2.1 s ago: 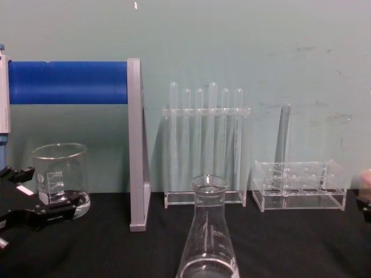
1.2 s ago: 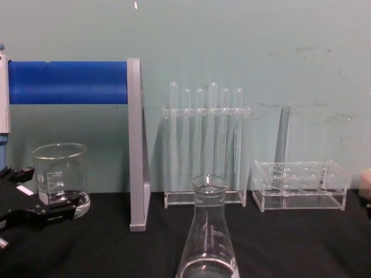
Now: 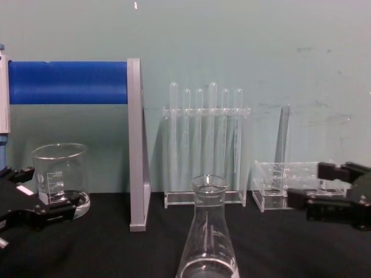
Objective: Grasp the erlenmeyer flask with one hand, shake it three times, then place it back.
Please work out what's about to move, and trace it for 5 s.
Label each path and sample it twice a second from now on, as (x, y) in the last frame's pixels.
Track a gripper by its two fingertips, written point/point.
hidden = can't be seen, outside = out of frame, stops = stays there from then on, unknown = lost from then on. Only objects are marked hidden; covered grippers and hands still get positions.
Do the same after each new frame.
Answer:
glass erlenmeyer flask: (208, 244) (208, 244) (208, 244) (208, 244) (208, 244) (208, 244) (208, 244) (208, 244) (208, 244) (215, 218) (246, 184)
robot's right gripper: (289, 195)/(319, 169) (252, 206)/(279, 177) (218, 208)/(245, 181) (195, 211)/(222, 184) (189, 214)/(216, 186) (188, 215)/(215, 187) (189, 214)/(216, 187) (190, 211)/(213, 189) (196, 206)/(208, 193) (202, 192)/(215, 181) (231, 120)/(249, 116)

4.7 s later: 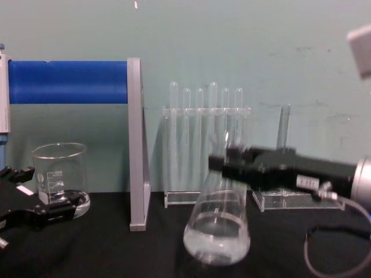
glass erlenmeyer flask: (220, 200) (263, 173) (288, 158) (246, 165) (170, 173) (205, 167) (298, 161) (289, 164) (208, 169) (240, 166) (299, 162)
robot's right gripper: (213, 157)/(228, 149) (260, 108)/(280, 106) (290, 116)/(313, 114) (249, 117)/(271, 114) (145, 129)/(168, 122) (184, 122)/(206, 117) (303, 117)/(326, 114) (311, 116)/(335, 113) (196, 124)/(218, 117) (170, 123)/(192, 117) (273, 117)/(295, 112)

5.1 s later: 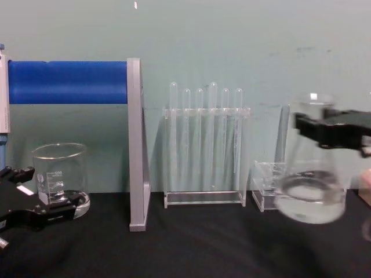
glass erlenmeyer flask: (311, 161) (273, 167) (234, 173) (272, 169) (310, 165) (324, 162) (307, 163) (226, 171) (213, 175) (216, 192) (215, 207)
robot's right gripper: (300, 118)/(323, 114) (342, 121)/(367, 117) (228, 130)/(250, 124) (172, 133)/(194, 125) (263, 121)/(285, 116) (360, 121)/outside (292, 120)/(314, 116) (203, 128)/(223, 121) (201, 131)/(221, 124) (205, 147)/(224, 140) (202, 163)/(219, 154)

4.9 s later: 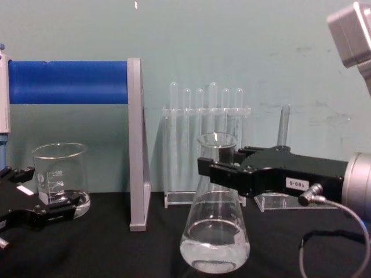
glass erlenmeyer flask: (216, 205) (214, 213) (213, 225) (212, 236) (212, 240) (213, 244) (213, 246) stops
robot's right gripper: (203, 162)/(221, 152) (202, 171)/(218, 160) (198, 190)/(213, 178) (198, 198)/(214, 186) (198, 201)/(214, 188) (198, 206)/(213, 193) (199, 209)/(213, 197) (198, 210)/(213, 198) (198, 210)/(213, 198) (197, 212)/(214, 197) (190, 220)/(222, 192)

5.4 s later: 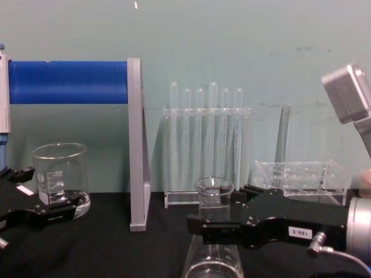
robot's right gripper: (190, 220)/(222, 191) (196, 225)/(228, 197) (228, 235)/(258, 203) (277, 174)/(314, 158) (281, 158)/(323, 147) (286, 192)/(328, 182) (286, 196)/(328, 187) stops

